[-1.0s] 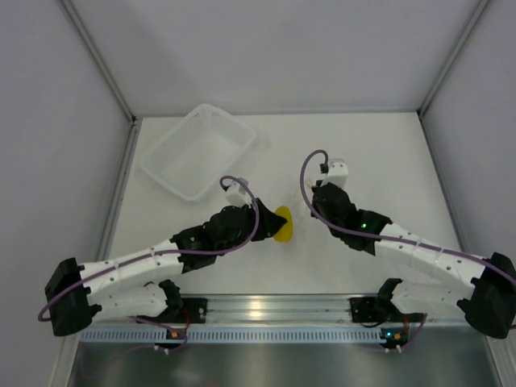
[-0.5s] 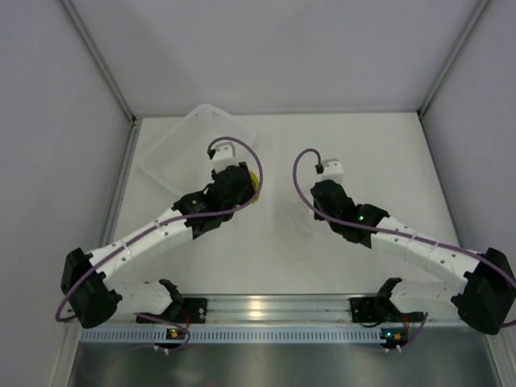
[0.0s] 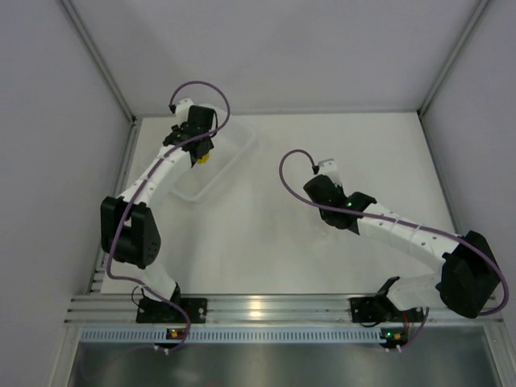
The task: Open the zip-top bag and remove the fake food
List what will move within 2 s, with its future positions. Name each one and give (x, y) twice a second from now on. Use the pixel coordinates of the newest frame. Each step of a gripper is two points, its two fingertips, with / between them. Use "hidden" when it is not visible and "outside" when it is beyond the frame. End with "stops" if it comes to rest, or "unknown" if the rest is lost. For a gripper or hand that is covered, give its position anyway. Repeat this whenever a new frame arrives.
yellow fake food: (201, 154) (190, 172) stops
clear zip-top bag: (323, 221) (324, 220) (319, 220) (310, 218) (310, 218)
robot's left gripper: (190, 150)/(201, 145) (181, 166)/(202, 157) (176, 152)/(200, 138) (163, 177)/(190, 166) (140, 201)/(172, 197)
robot's right gripper: (332, 205)/(332, 205) (336, 204)/(338, 203) (316, 205)/(328, 202) (324, 191)/(357, 187) (374, 198)/(409, 199)

